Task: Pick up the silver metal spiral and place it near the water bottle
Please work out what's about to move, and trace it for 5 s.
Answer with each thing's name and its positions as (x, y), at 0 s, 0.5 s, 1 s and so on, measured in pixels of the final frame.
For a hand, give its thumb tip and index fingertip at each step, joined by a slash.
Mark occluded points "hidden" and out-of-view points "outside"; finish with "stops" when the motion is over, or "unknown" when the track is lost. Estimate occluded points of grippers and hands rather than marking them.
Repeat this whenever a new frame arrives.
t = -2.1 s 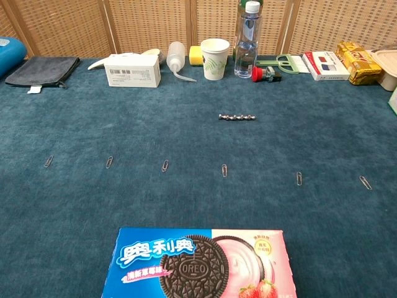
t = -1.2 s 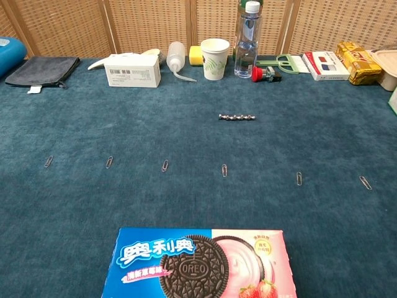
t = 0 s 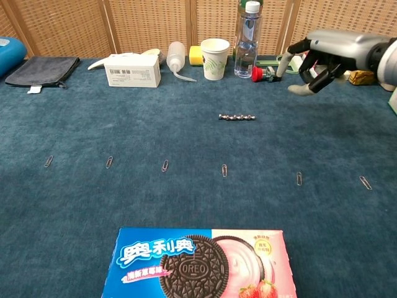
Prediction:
silver metal spiral: (237, 117) (237, 117) (237, 117) (237, 117) (237, 117) (237, 117) (236, 118) (234, 119) (234, 119) (235, 113) (236, 97)
five-fingered robot hand: (289, 88)/(279, 76) (267, 108)/(261, 97) (257, 108)/(255, 101) (247, 110)/(249, 106) (245, 114)/(239, 107) (244, 115)/(242, 112) (244, 118)/(242, 115) (242, 122)/(241, 117) (241, 121)/(241, 116) (242, 115)/(242, 110) (244, 101)/(243, 95)

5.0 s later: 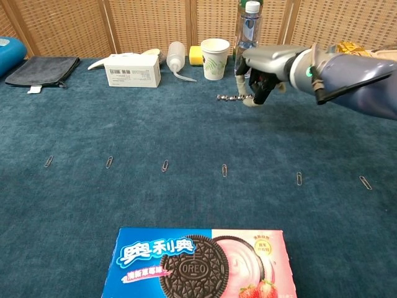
silver metal spiral: (236, 97) (275, 100) (323, 123) (363, 142) (376, 154) (375, 166) (345, 155) (325, 163) (322, 165) (310, 161) (282, 158)
metal paper clip: (365, 183) (365, 183) (365, 183) (365, 183) (361, 181) (354, 178) (323, 168) (305, 176) (302, 177) (291, 173) (262, 169)
metal paper clip: (299, 179) (299, 179) (299, 179) (299, 179) (299, 179) (299, 179) (299, 179) (299, 179) (299, 179) (286, 175) (256, 171)
five-fingered robot hand: (244, 101)/(243, 95) (284, 103)/(282, 96) (334, 125)/(330, 119) (375, 143)/(370, 136) (389, 155)/(384, 148) (388, 166)/(384, 160) (355, 156)/(351, 150) (336, 163)/(331, 158) (331, 167)/(327, 161) (319, 163)/(316, 158) (292, 160)/(288, 154)

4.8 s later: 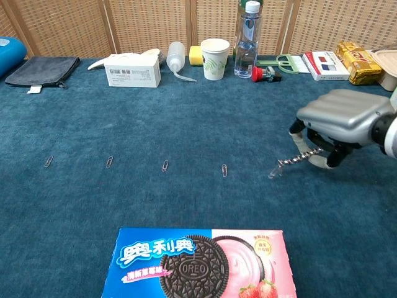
silver metal spiral: (300, 157) (255, 159) (246, 155) (243, 160) (239, 154) (250, 115) (272, 76) (280, 72) (263, 97) stops
metal paper clip: (280, 169) (234, 170) (225, 166) (223, 171) (220, 165) (227, 123) (247, 82) (259, 79) (252, 104) stops
metal paper clip: (274, 172) (228, 169) (220, 165) (216, 170) (212, 164) (219, 120) (240, 77) (254, 72) (249, 101) stops
metal paper clip: (225, 170) (225, 170) (225, 170) (218, 172) (213, 166) (219, 123) (240, 80) (259, 78) (276, 126) stops
five-fingered robot hand: (310, 159)/(306, 153) (265, 161)/(261, 155) (254, 156)/(252, 151) (252, 162)/(249, 156) (248, 156)/(246, 150) (258, 119)/(256, 112) (278, 82)/(277, 74) (293, 70)/(290, 58) (300, 62)/(283, 24) (353, 68)/(336, 16) outside

